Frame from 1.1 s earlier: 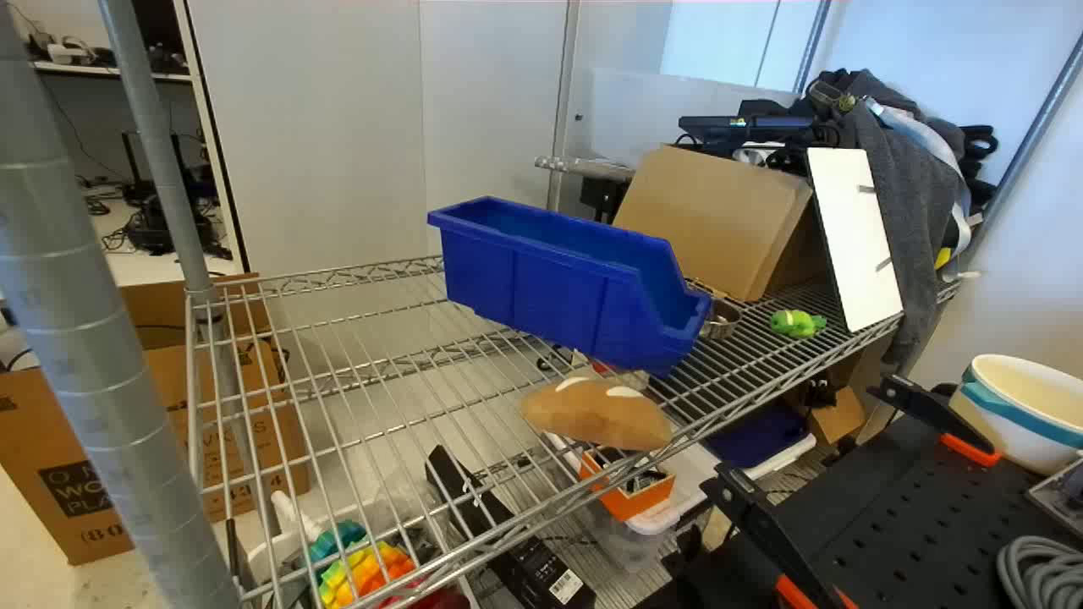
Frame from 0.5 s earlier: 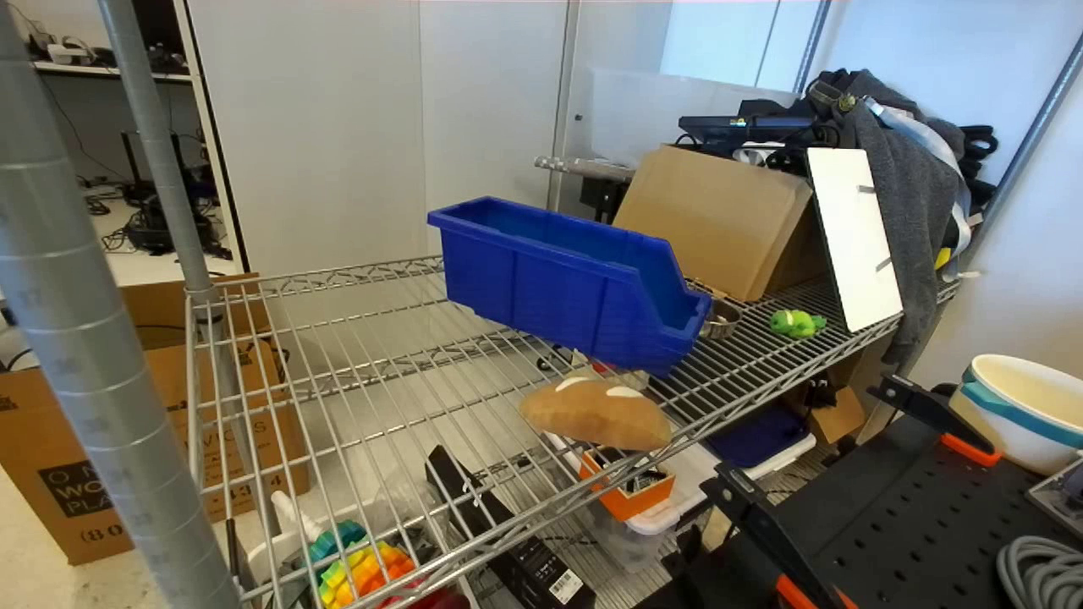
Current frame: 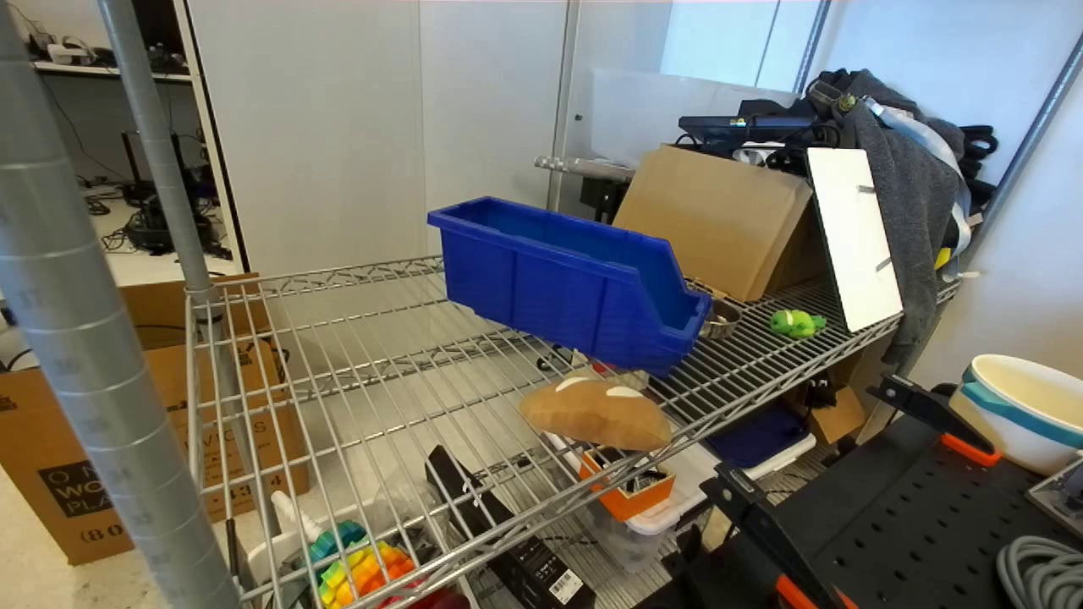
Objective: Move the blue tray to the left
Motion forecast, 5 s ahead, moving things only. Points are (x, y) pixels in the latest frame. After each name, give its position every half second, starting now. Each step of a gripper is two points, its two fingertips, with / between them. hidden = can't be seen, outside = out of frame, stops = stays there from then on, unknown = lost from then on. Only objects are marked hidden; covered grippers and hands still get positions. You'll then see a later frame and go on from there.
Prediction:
blue plastic tray: (567, 284) (567, 284) (567, 284) (567, 284) (567, 284) (575, 281) (534, 252) (467, 257) (409, 298) (403, 311) (378, 320)
black robot gripper: outside outside (664, 88)/(739, 99) (597, 182)/(660, 176) (530, 276)/(582, 254) (538, 269)/(549, 263) (486, 234)/(496, 229) (410, 233)/(421, 228) (338, 263)/(350, 260) (325, 280)/(339, 275) (283, 278)/(349, 268)

